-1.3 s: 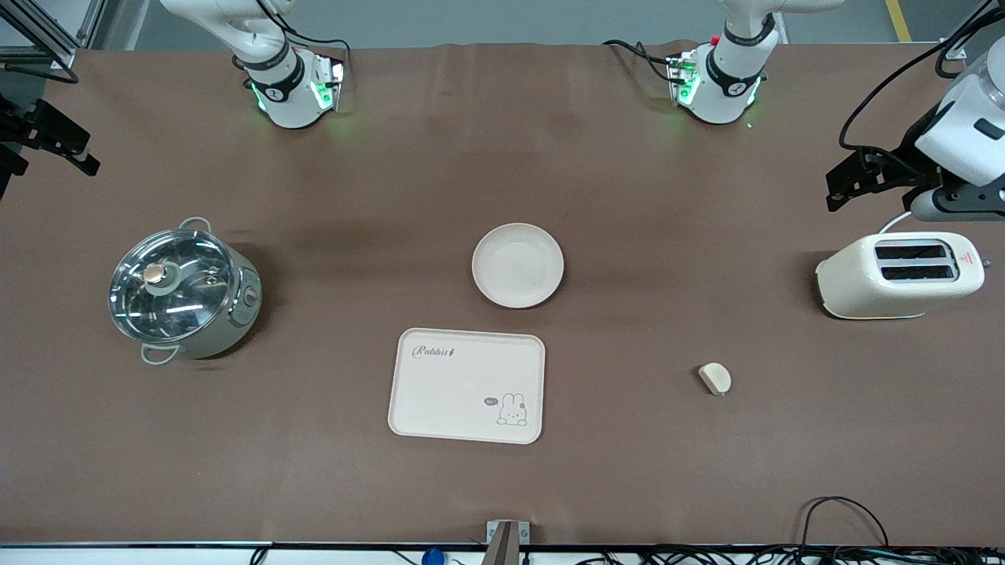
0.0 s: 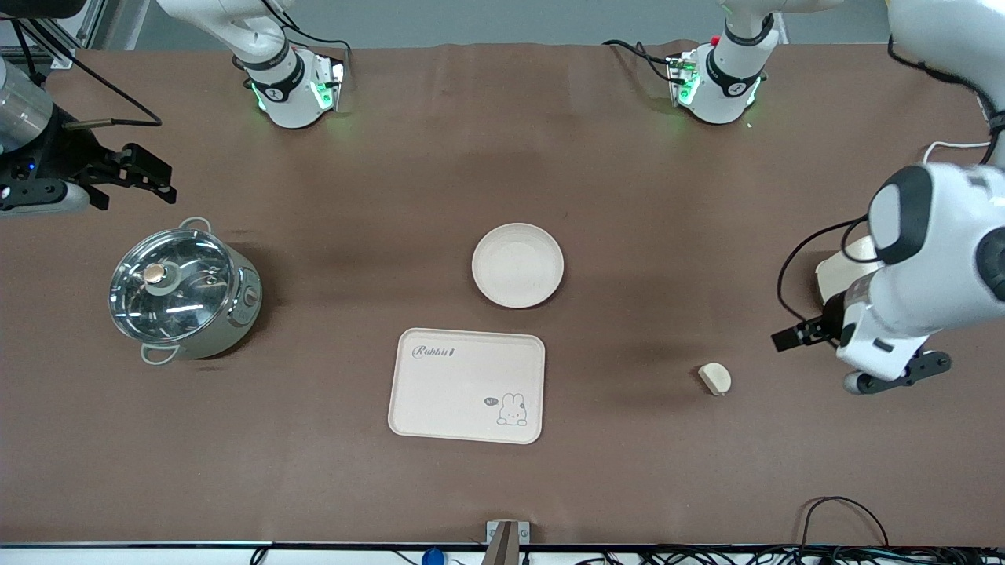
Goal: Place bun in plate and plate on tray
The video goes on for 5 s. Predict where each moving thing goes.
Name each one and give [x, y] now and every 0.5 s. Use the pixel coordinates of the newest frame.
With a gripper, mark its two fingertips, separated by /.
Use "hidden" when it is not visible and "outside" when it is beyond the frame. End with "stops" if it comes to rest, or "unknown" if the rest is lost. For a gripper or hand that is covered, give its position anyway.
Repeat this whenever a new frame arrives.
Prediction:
small white bun: [714, 378] [714, 378] [714, 378] [714, 377] [699, 369] [622, 319] hidden hidden hidden hidden [520, 271]
robot's left gripper: [777, 345]/[825, 329] [735, 380]/[769, 356] [713, 384]/[742, 360] [707, 384]/[726, 365] [706, 379]/[713, 372] [621, 324]/[629, 318] [523, 260]/[531, 255] [510, 272]/[531, 258] [504, 295]/[541, 272] [640, 319]/[691, 305] [796, 301]/[860, 292]
robot's right gripper: [109, 204]/[171, 198] [87, 204]/[149, 201] [88, 204]/[150, 201] [91, 204]/[152, 202] [91, 204]/[152, 201] [96, 207]/[156, 205] [151, 212]/[202, 206] [280, 273]/[325, 272] [366, 292]/[407, 293] [432, 287]/[469, 286] [459, 284]/[478, 283]

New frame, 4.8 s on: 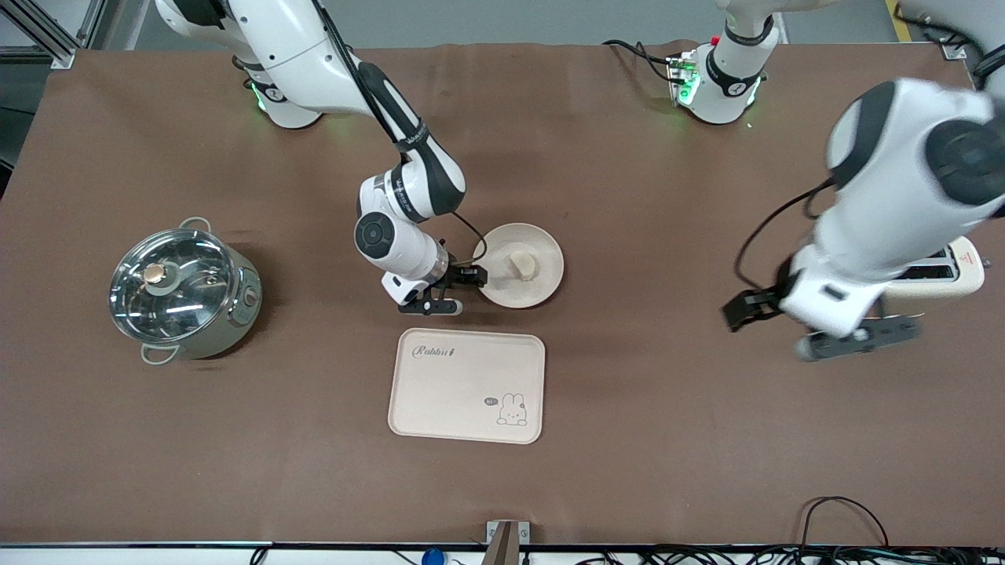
small white bun: [523, 265] [515, 280] [521, 301] [488, 350] [474, 379] stops
round cream plate: [518, 265] [514, 281] [516, 298] [487, 347] [473, 376] stops
robot's left gripper: [735, 325]/[792, 313] [836, 269]/[905, 263] [859, 238]/[928, 233] [849, 202]/[916, 197] [848, 184]/[916, 182] [837, 200]/[903, 199] [830, 198]/[897, 199] [822, 198]/[893, 199] [835, 195]/[905, 197] stops
robot's right gripper: [450, 284]/[481, 283] [470, 283]/[473, 283] [472, 293]/[474, 293] [432, 337]/[434, 337] [430, 366]/[432, 367] [388, 388]/[414, 394] [284, 384]/[328, 385] [180, 326]/[230, 327] [90, 238]/[149, 237] [54, 203]/[116, 201] [43, 204]/[108, 201]

